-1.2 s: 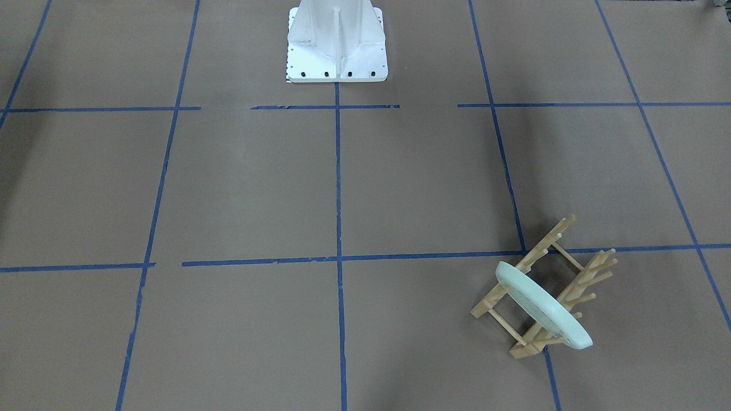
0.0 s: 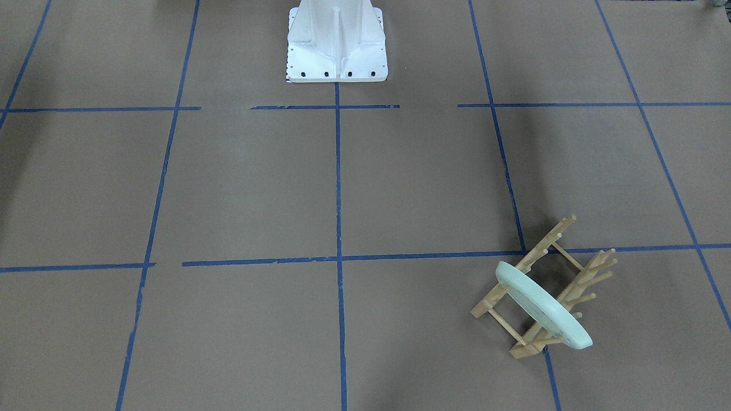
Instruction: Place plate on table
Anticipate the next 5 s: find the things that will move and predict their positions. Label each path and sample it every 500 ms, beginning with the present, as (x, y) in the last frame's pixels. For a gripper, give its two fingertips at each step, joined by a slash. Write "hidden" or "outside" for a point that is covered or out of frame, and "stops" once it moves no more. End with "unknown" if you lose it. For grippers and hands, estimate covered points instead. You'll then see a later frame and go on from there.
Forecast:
pale green plate: (543, 305) (543, 305) (543, 305) (543, 305) (543, 305) (543, 305) (549, 288) (561, 256) (508, 220) (447, 183) (432, 170)
black robot gripper: outside outside (614, 279)/(620, 272) (602, 284)/(607, 277) (577, 294)/(584, 287) (553, 304)/(560, 297) (548, 285)/(555, 278) (561, 240)/(568, 233) (494, 213)/(499, 206) (414, 188)/(419, 181) (411, 196)/(413, 188)

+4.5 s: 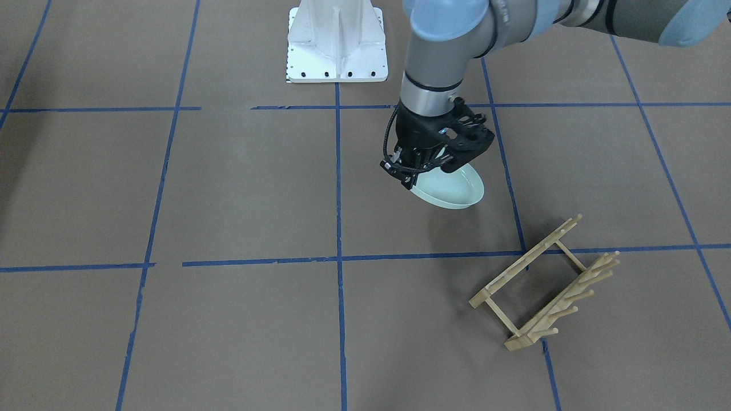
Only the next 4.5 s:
pale green plate: (444, 182) (432, 169) (426, 165) (420, 162) stops
black robot gripper: (411, 187)/(416, 180) (411, 197)/(413, 189) (420, 199)/(421, 190) (430, 201)/(431, 191) (478, 199)/(480, 189) (704, 184)/(708, 176) outside outside outside outside

